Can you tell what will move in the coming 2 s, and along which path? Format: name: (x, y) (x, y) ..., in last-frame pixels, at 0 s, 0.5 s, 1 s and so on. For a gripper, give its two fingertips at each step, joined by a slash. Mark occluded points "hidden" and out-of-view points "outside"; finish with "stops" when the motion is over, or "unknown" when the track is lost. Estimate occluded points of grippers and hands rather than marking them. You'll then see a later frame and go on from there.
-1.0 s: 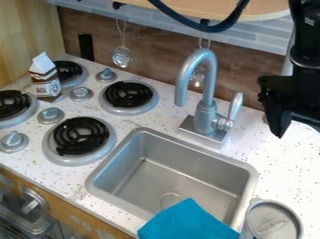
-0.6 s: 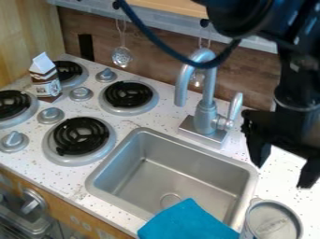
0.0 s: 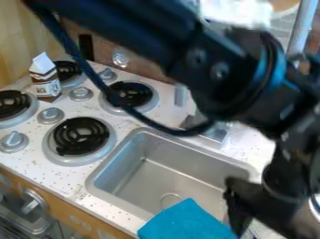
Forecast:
can with colorful label: (270, 232) (270, 232) (272, 232) (281, 220) (286, 213)
black robot gripper: (238, 237)/(284, 237) (230, 237)/(274, 237) (243, 237)/(282, 237) (253, 232)/(291, 237) (261, 218)/(299, 237)

